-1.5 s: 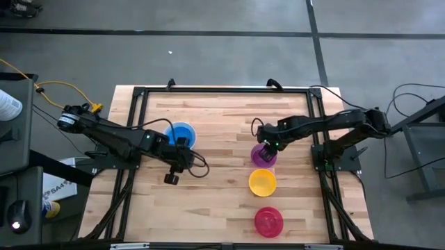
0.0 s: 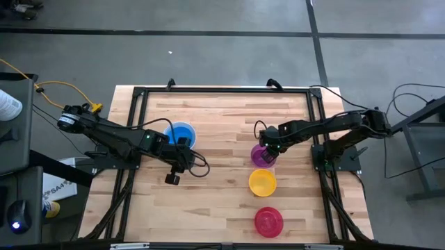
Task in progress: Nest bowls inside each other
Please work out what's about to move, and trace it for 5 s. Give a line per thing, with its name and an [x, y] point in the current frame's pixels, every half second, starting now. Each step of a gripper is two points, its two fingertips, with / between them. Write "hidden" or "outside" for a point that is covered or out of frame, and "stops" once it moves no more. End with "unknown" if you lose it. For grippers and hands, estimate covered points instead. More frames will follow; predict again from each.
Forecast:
purple bowl: [264, 156] [264, 156] [264, 156] [264, 156] [264, 156] [264, 157] [263, 157] [256, 151] [249, 145] [246, 144] [245, 147]
robot's left gripper: [192, 165]/[191, 168] [192, 165]/[191, 168] [191, 166]/[191, 169] [192, 166]/[191, 169] [192, 166]/[191, 169] [192, 166]/[191, 169] [192, 166]/[191, 169] [191, 166]/[190, 169] [191, 164]/[190, 168] [197, 166]/[196, 170] [210, 161]/[209, 164]
robot's right gripper: [271, 152]/[276, 148] [272, 152]/[276, 148] [275, 156]/[279, 152] [272, 153]/[276, 150] [272, 154]/[275, 152] [275, 153]/[275, 153] [274, 149]/[274, 149] [268, 146]/[268, 146] [255, 136]/[255, 136] [252, 142]/[252, 142] [249, 145]/[249, 145]

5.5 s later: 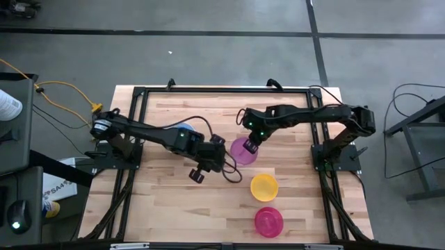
purple bowl: [244, 151] [242, 155] [240, 158] [241, 159] [241, 160] [241, 163] [241, 164] [241, 164] [240, 163] [237, 162] [234, 158]
robot's left gripper: [218, 162]/[216, 165] [226, 163]/[224, 166] [226, 164]/[224, 167] [229, 164]/[227, 167] [228, 163]/[226, 165] [230, 165]/[227, 168] [230, 168]/[228, 170] stops
robot's right gripper: [251, 142]/[251, 142] [248, 146]/[248, 146] [245, 149]/[245, 149] [245, 150]/[245, 150] [247, 149]/[247, 149] [246, 152]/[246, 152] [245, 153]/[245, 153] [245, 153]/[245, 153] [244, 153]/[244, 153] [242, 153]/[243, 150] [240, 152]/[241, 148]

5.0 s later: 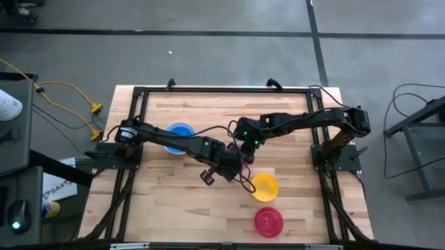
purple bowl: [234, 158] [233, 156] [227, 152] [210, 143] [189, 137] [182, 136] stops
robot's left gripper: [227, 169]/[227, 169] [226, 168]/[226, 168] [220, 165]/[220, 165] [208, 155]/[208, 155] [185, 149]/[185, 149] [178, 147]/[178, 147] [180, 147]/[180, 148] [181, 147]/[181, 149] [184, 149]/[184, 151] [183, 145]/[183, 147] [182, 144]/[182, 146]
robot's right gripper: [240, 152]/[241, 148] [243, 154]/[245, 150] [248, 158]/[249, 154] [251, 163]/[253, 159] [246, 163]/[248, 158] [242, 163]/[244, 158] [242, 163]/[243, 159] [242, 163]/[243, 159] [242, 163]/[243, 159] [243, 165]/[244, 161] [243, 168]/[244, 164]

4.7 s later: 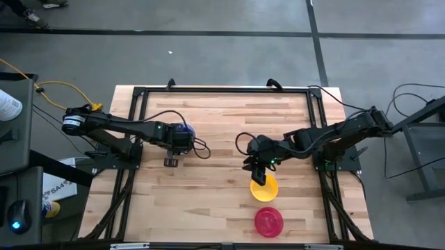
robot's left gripper: [181, 147]/[180, 148] [185, 143]/[185, 144] [191, 151]/[191, 153] [196, 165]/[195, 167] [195, 170]/[194, 172] stops
robot's right gripper: [243, 168]/[244, 163] [242, 168]/[243, 164] [252, 168]/[254, 164] [266, 179]/[269, 175] [273, 185]/[277, 181] [278, 183]/[282, 180] [277, 186]/[280, 183] [274, 182]/[277, 180] [276, 179]/[279, 177] [276, 183]/[280, 181] [276, 184]/[279, 182]

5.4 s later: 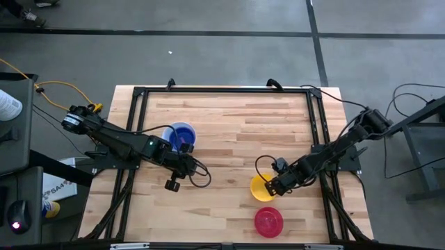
yellow bowl: [264, 187] [264, 187] [264, 187] [264, 187] [263, 187] [249, 172] [237, 165] [231, 165] [227, 166] stops
robot's left gripper: [192, 172]/[192, 174] [192, 172]/[192, 174] [192, 172]/[192, 174] [192, 172]/[192, 174] [192, 172]/[192, 174] [193, 172]/[192, 174] [198, 174]/[197, 175] [207, 174]/[206, 176] [214, 174]/[212, 176] stops
robot's right gripper: [275, 185]/[278, 183] [274, 186]/[277, 184] [273, 185]/[276, 183] [274, 184]/[276, 183] [274, 182]/[274, 182] [259, 167]/[259, 167] [245, 154]/[245, 154] [234, 157]/[234, 157] stops

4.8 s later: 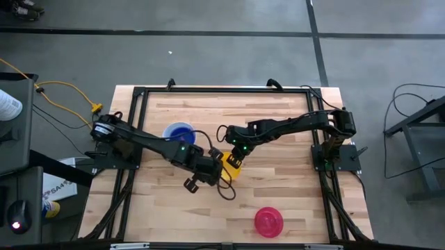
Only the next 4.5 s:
robot's right gripper: [234, 157]/[234, 157] [233, 157]/[233, 157] [233, 158]/[233, 158] [232, 159]/[232, 159] [232, 159]/[232, 159] [232, 161]/[232, 161] [231, 163]/[233, 160] [231, 170]/[233, 166] [235, 173]/[238, 169] [237, 176]/[240, 172]

